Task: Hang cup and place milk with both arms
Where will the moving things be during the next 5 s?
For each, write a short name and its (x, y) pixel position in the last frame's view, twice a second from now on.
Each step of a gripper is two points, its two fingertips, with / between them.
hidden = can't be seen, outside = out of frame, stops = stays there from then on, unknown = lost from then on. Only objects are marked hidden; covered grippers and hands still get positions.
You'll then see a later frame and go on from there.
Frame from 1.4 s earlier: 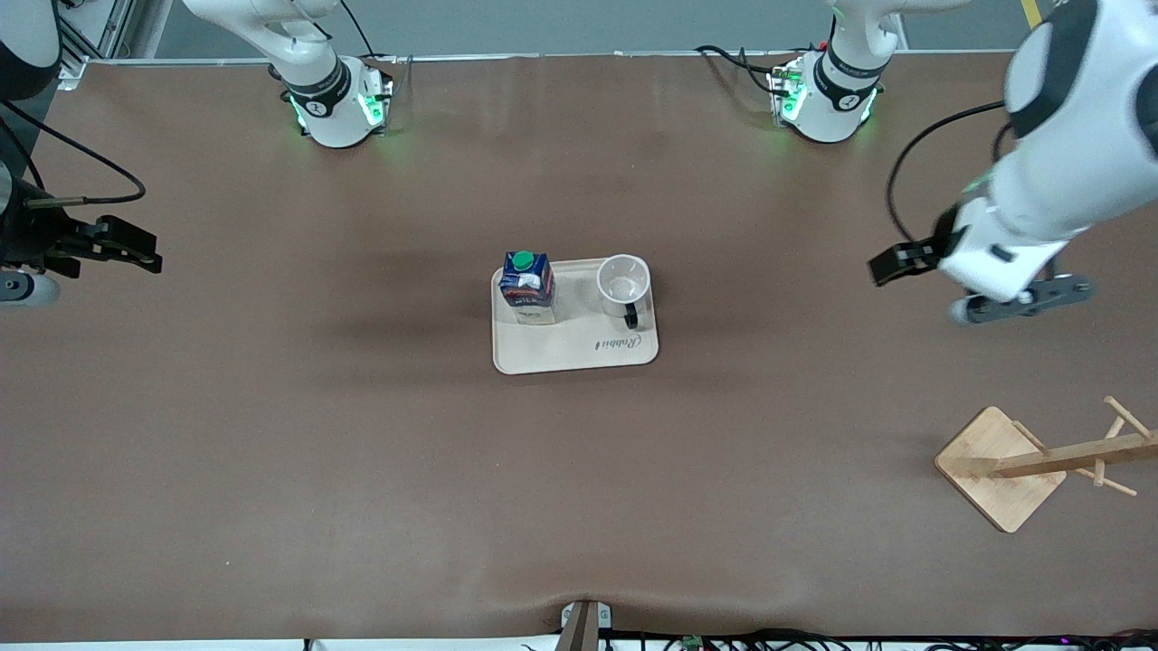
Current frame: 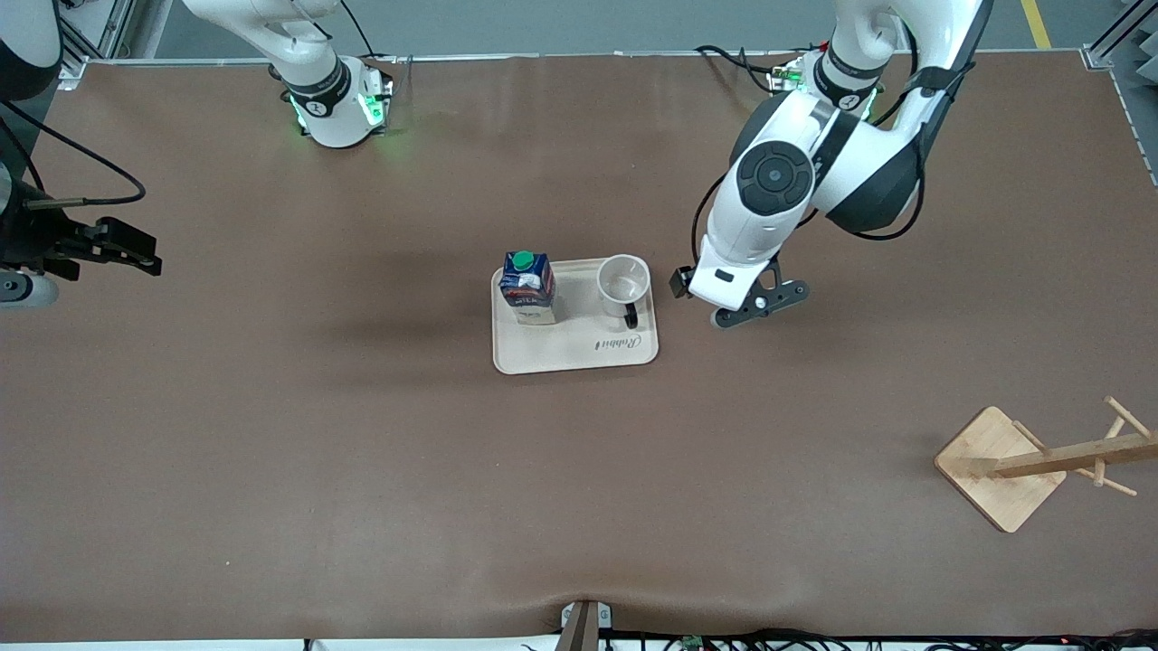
white smiley mug: (624, 288) (624, 288) (624, 288) (624, 287) (626, 283) (630, 294) (689, 314) (787, 334) (907, 322) (998, 316) (1062, 324)
robot's left gripper: (690, 291)/(742, 271) (671, 278)/(721, 262) (639, 261)/(687, 250) (631, 265)/(675, 255) (645, 263)/(657, 261) (649, 284)/(653, 283) (717, 296)/(722, 295) (809, 321)/(813, 320) (929, 311)/(935, 310) (1072, 296)/(1078, 296) (1104, 315)/(1110, 315)
robot's right gripper: (82, 273)/(157, 269) (82, 273)/(157, 269) (83, 273)/(158, 269) (88, 276)/(162, 270) (91, 278)/(165, 273) (103, 288)/(175, 283) (143, 314)/(212, 306) (208, 334)/(271, 322) (340, 322)/(401, 315) (457, 285)/(514, 276) (505, 270)/(559, 265)

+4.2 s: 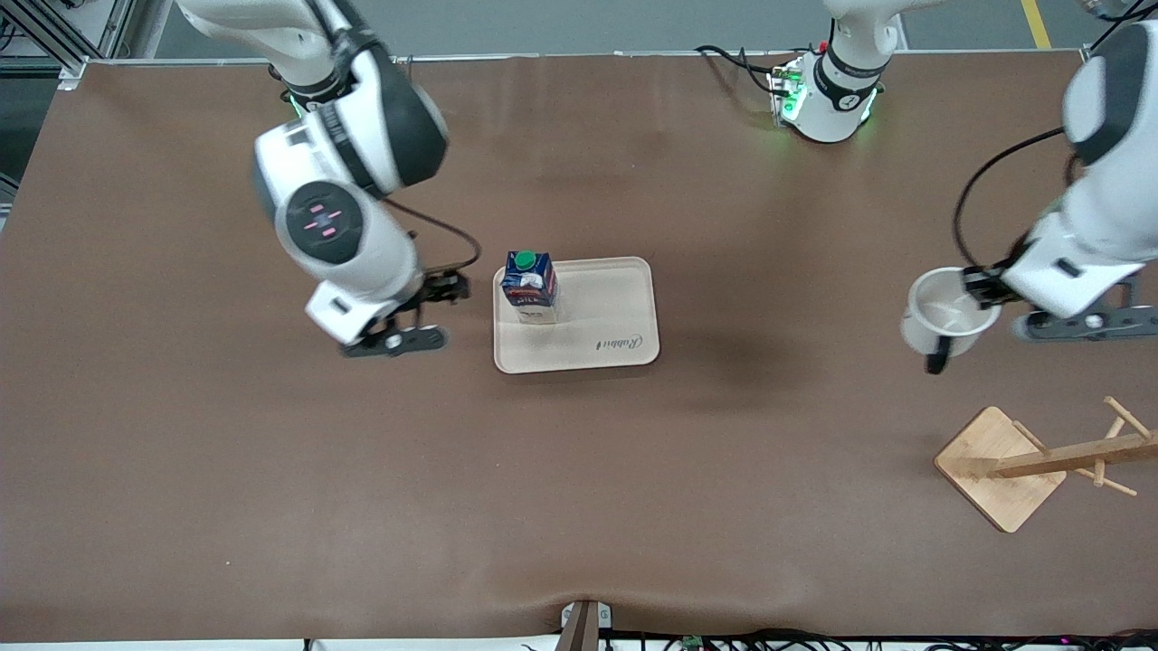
white smiley mug: (946, 315) (1020, 317) (1065, 334) (1082, 358) (1099, 376) (1105, 381) (1083, 412) (1083, 420) stops
blue and white milk carton: (527, 288) (527, 288) (527, 288) (527, 288) (527, 288) (503, 294) (378, 315) (304, 320) (259, 321) (251, 319) (250, 315)
robot's left gripper: (979, 304)/(984, 303) (1090, 299)/(1096, 299) (1106, 326)/(1111, 327) (1122, 349)/(1128, 350) (1143, 367)/(1149, 367) (1150, 370)/(1156, 370) (1144, 376)/outside (1090, 358)/(1156, 354) (1060, 322)/(1129, 310) (1048, 306)/(1118, 295) (1035, 299)/(1105, 289)
robot's right gripper: (389, 304)/(449, 298) (470, 282)/(527, 275) (505, 269)/(559, 266) (495, 268)/(548, 273) (505, 274)/(547, 278) (478, 273)/(516, 279) (339, 306)/(375, 313) (240, 318)/(276, 324) (213, 312)/(247, 317) (211, 311)/(244, 315) (199, 306)/(248, 311)

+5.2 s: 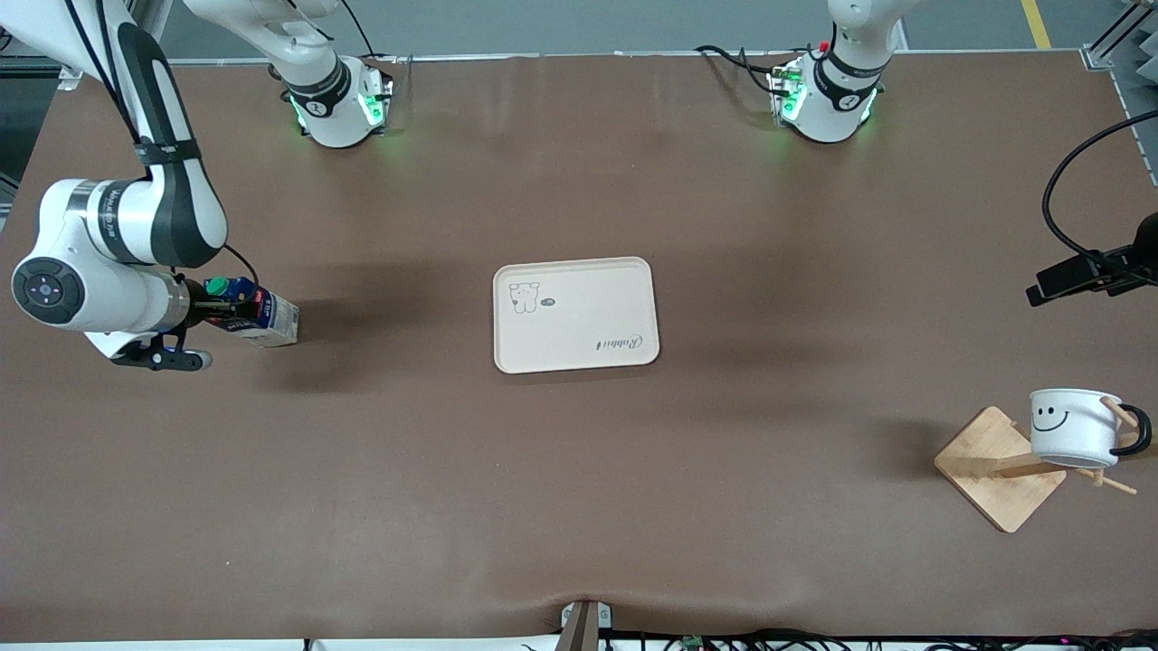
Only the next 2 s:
robot's left gripper: (1034, 298)/(1105, 289) (1040, 289)/(1114, 279) (1031, 247)/(1111, 235) (1013, 227)/(1092, 216) (1001, 233)/(1078, 224)
robot's right gripper: (197, 304)/(250, 309) (179, 298)/(236, 303) (154, 298)/(224, 299) (121, 291)/(191, 290) (82, 238)/(153, 239)

